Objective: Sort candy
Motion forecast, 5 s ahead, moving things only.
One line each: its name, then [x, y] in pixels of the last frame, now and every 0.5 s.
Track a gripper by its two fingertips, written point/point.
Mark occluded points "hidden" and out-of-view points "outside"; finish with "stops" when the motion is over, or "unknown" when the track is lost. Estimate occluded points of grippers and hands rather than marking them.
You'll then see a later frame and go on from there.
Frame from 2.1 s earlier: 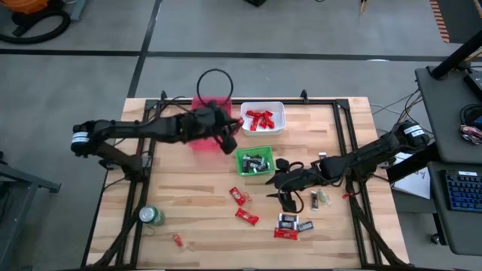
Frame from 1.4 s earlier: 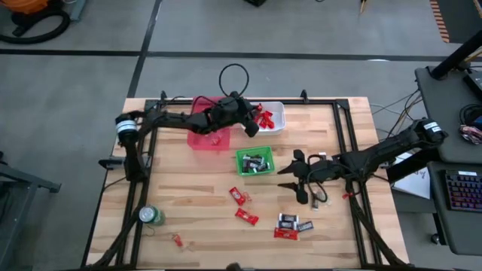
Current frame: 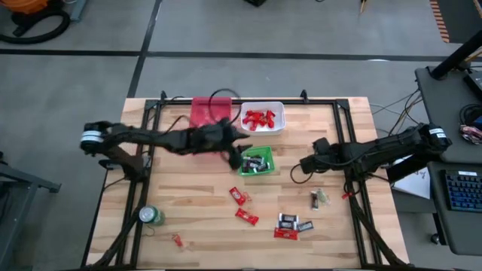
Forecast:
robot's left gripper: [250, 137]/[252, 145] [230, 146]/[234, 155] stops
robot's right gripper: [309, 159]/[317, 156] [319, 159]/[326, 158] [318, 159]/[318, 159] [301, 153]/[301, 153] [290, 156]/[290, 156] [307, 151]/[307, 151] [295, 153]/[295, 153] [285, 166]/[285, 166] [290, 148]/[290, 148] [282, 165]/[282, 165] [293, 164]/[293, 164]

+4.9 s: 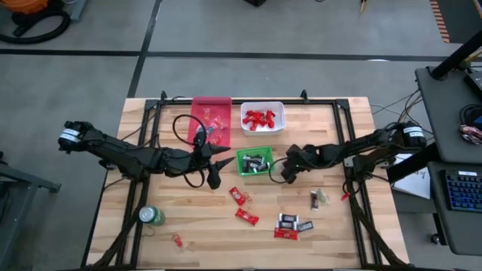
robot's left gripper: [231, 150]/[234, 158] [231, 150]/[234, 158] [235, 157]/[238, 165] [235, 157]/[238, 165] stops
robot's right gripper: [288, 165]/[288, 165] [293, 156]/[293, 156] [288, 159]/[289, 159] [293, 168]/[293, 168] [297, 176]/[297, 176] [298, 177]/[298, 177] [294, 165]/[294, 165] [292, 158]/[297, 154] [300, 151]/[306, 148] [303, 153]/[303, 153] [302, 155]/[302, 155]

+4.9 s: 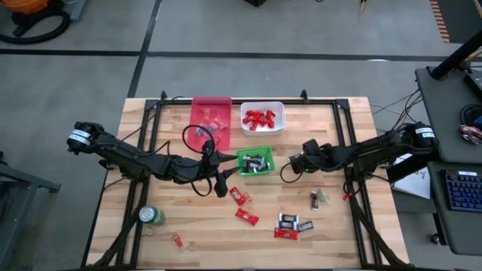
brown and silver chocolate bar: [297, 160] [296, 162] [293, 165] [291, 167] stops
robot's right gripper: [302, 155]/[303, 155] [300, 163]/[301, 163] [297, 169]/[297, 169] [283, 169]/[283, 168] [289, 165]/[290, 165] [288, 170]/[291, 160] [291, 171]/[293, 161] [290, 170]/[292, 163] [290, 170]/[292, 162] [289, 171]/[290, 165] [287, 169]/[288, 166]

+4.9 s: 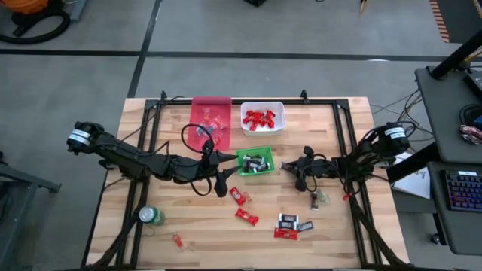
brown and silver chocolate bar: [288, 167] [287, 165] [284, 165] [284, 165] [284, 165] [284, 165] [284, 165] [283, 165] [284, 164] [284, 160] [282, 156]
robot's right gripper: [288, 170]/[288, 166] [285, 166]/[285, 163] [277, 163]/[277, 162] [283, 163]/[283, 162] [283, 169]/[285, 159] [284, 169]/[286, 159] [280, 168]/[283, 159] [282, 168]/[282, 166] [280, 166]/[281, 165] [282, 161]/[282, 160] [283, 154]/[283, 153]

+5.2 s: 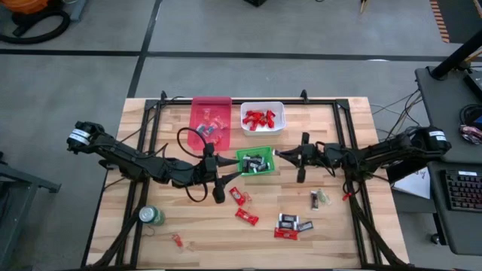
brown and silver chocolate bar: [281, 154] [263, 157] [254, 162] stops
red wrapped candy bar: [237, 196] [237, 196] [237, 196] [237, 196] [237, 196] [237, 196] [238, 196] [240, 195] [245, 190] [252, 184] [254, 182]
robot's left gripper: [240, 162]/[242, 172] [238, 170]/[240, 179] [232, 174]/[234, 183] [228, 184]/[229, 194] [231, 186]/[230, 198] [235, 189]/[234, 200] [234, 189]/[233, 197] [232, 192]/[232, 193] [244, 188]/[244, 189] [250, 184]/[250, 185] [249, 182]/[250, 186]
robot's right gripper: [280, 155]/[280, 154] [262, 159]/[262, 158] [253, 162]/[254, 156] [261, 167]/[262, 156] [272, 174]/[272, 162] [272, 175]/[272, 163] [272, 175]/[272, 163] [271, 180]/[270, 167] [263, 190]/[261, 175] [253, 195]/[251, 184] [251, 189]/[251, 187]

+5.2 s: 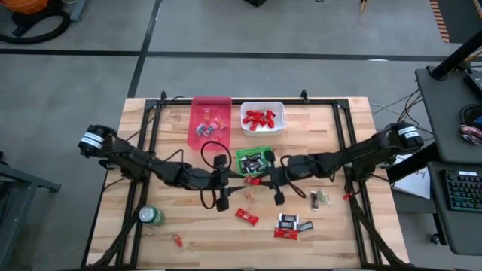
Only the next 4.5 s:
red wrapped candy bar: [255, 181] [265, 121] [262, 120] stops
small clear-wrapped orange candy: [249, 196] [249, 196] [249, 196] [249, 196] [249, 196] [249, 196] [250, 196] [248, 194] [238, 184] hidden
robot's left gripper: [245, 178]/[246, 186] [227, 164]/[229, 172] [227, 166]/[229, 174] [229, 167]/[231, 175] [236, 182]/[236, 190] [246, 192]/[245, 200] [246, 192]/[246, 198] [245, 195]/[245, 195] [230, 169]/[230, 170] [206, 126]/[206, 126]
robot's right gripper: [251, 183]/[251, 181] [264, 124]/[265, 123] [263, 114]/[266, 109] [262, 115]/[267, 105] [267, 138]/[271, 129] [271, 167]/[271, 156] [271, 176]/[271, 164] stops

